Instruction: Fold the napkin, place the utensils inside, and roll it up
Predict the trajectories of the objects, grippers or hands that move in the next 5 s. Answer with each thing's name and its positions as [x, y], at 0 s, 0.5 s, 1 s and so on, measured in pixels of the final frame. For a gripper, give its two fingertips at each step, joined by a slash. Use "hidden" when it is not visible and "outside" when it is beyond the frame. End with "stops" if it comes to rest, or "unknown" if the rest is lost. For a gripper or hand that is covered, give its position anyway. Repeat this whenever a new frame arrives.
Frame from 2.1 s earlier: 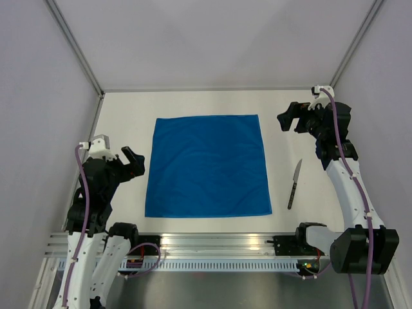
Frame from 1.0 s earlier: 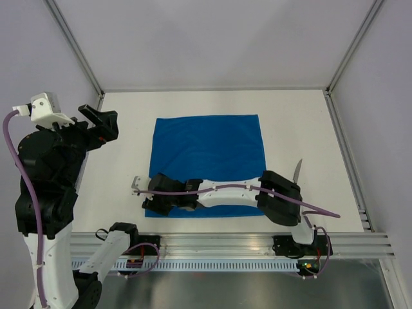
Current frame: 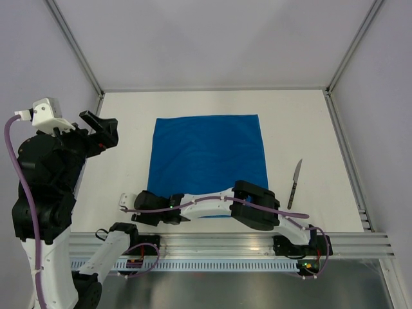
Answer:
blue cloth napkin: [209, 167] [209, 167] [209, 167] [210, 166] [216, 161] [223, 156] [225, 155] [227, 153] [228, 152] stops
robot's left gripper: [88, 128]/[115, 118] [89, 129]/[115, 120] [91, 130]/[117, 121] [92, 131]/[118, 122] [99, 132]/[124, 124] [104, 131]/[129, 124] [107, 130]/[131, 123] [110, 130]/[134, 123] stops
robot's right gripper: [147, 216]/[150, 206] [149, 207]/[150, 206] [150, 208]/[150, 208] [152, 191]/[152, 191] [181, 154]/[181, 154] [204, 140]/[204, 140] [218, 131]/[218, 131] [231, 125]/[231, 125] [240, 121]/[240, 121] [244, 120]/[244, 120] [245, 115]/[245, 115]

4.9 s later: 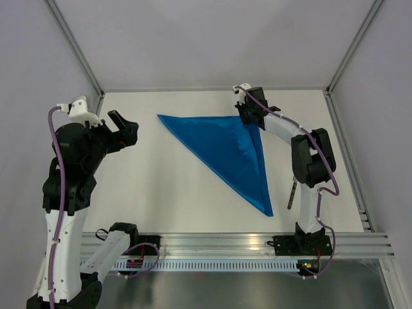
dark-handled knife: [295, 183] [295, 183] [295, 183] [295, 183] [295, 183] [295, 183] [295, 183] [295, 184] [295, 185] [293, 184] [285, 155]
robot's left gripper: [113, 130]/[136, 123] [113, 130]/[137, 124] [115, 131]/[139, 125] [116, 131]/[139, 125] [118, 133]/[141, 127] [131, 141]/[152, 136] [142, 146]/[160, 142] stops
robot's right gripper: [244, 117]/[244, 117] [246, 115]/[246, 115] [248, 115]/[248, 115] [249, 113]/[249, 113] [247, 117]/[256, 114] [276, 128]/[287, 125] [295, 175]/[305, 171] [291, 191]/[301, 186] [292, 190]/[299, 186] [295, 187]/[295, 187] [289, 159]/[289, 159]

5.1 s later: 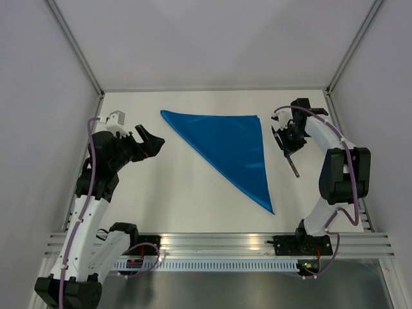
dark-handled knife: [285, 152] [248, 141] [214, 149] [208, 155] stops
robot's left gripper: [145, 144]/[163, 140] [144, 138]/[162, 133] [140, 134]/[159, 129] [140, 136]/[159, 130] [140, 136]/[159, 130] [141, 136]/[159, 130] [141, 136]/[160, 130] [141, 136]/[160, 130] [168, 135]/[186, 136] [227, 175]/[241, 193] [252, 199]/[259, 220]
robot's right gripper: [286, 155]/[286, 155] [249, 145]/[249, 145] [217, 153]/[217, 153] [211, 158]/[211, 158] [210, 158]/[210, 158] [209, 156]/[209, 156] [208, 156]/[208, 156] [206, 157]/[210, 155] [230, 133]/[235, 131] [275, 134]/[281, 134] [278, 131]/[284, 131]

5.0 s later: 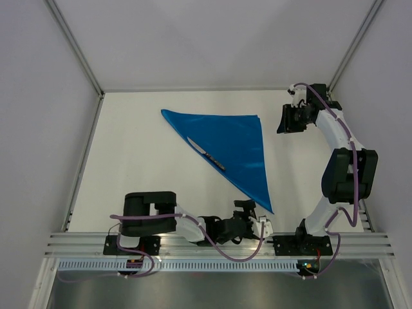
blue cloth napkin: [229, 149] [229, 149] [229, 149] [227, 146] [224, 142] [221, 139] [219, 136] stops
robot's left gripper: [253, 200]/[259, 220] [267, 202]/[271, 217] [270, 208]/[271, 210] [266, 195]/[266, 195] [241, 149]/[241, 149] [206, 142]/[206, 142] [194, 137]/[194, 137] [191, 137]/[191, 137] [190, 132]/[190, 132] [180, 133]/[188, 129] [161, 127]/[169, 121]

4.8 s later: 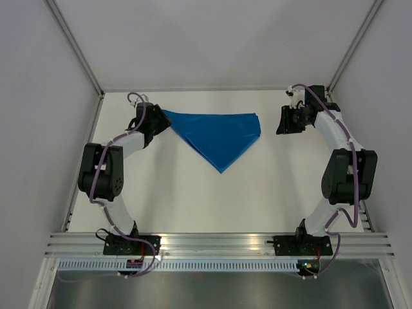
blue cloth napkin: [218, 135] [218, 135] [215, 135] [212, 135] [213, 136] [220, 139] [225, 141] [227, 143] stops
robot's left gripper: [163, 126]/[171, 120] [166, 126]/[172, 120] [167, 123]/[168, 122] [163, 127]/[163, 127] [163, 125]/[163, 125] [202, 142]/[202, 142] [211, 157]/[211, 157] [218, 163]/[218, 163] [227, 165]/[227, 166] [233, 165]/[235, 168] [235, 164]/[240, 169]
robot's right gripper: [277, 132]/[283, 132] [276, 132]/[282, 132] [275, 133]/[280, 132] [272, 134]/[277, 133] [256, 142]/[261, 140] [256, 143]/[260, 142] [255, 145]/[259, 144] [253, 149]/[257, 147] [252, 152]/[256, 150] stops

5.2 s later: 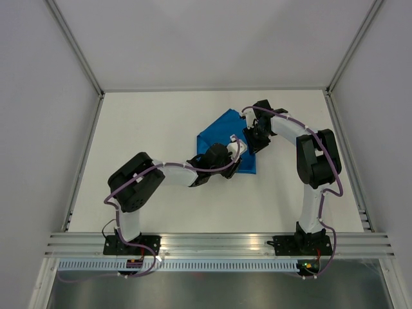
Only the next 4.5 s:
robot's left gripper: [233, 162]/[239, 168] [231, 153]/[239, 160] [232, 156]/[240, 163] [237, 161]/[237, 161] [242, 166]/[242, 166] [241, 171]/[241, 171] [243, 174]/[243, 174] [242, 170]/[247, 176] [243, 158]/[250, 166] [185, 113]/[198, 113]
robot's right gripper: [251, 153]/[255, 151] [251, 153]/[255, 152] [251, 153]/[255, 152] [251, 153]/[255, 151] [251, 153]/[255, 151] [251, 153]/[255, 151] [251, 153]/[255, 151] [251, 153]/[255, 151] [253, 147]/[257, 145] [252, 146]/[258, 139]

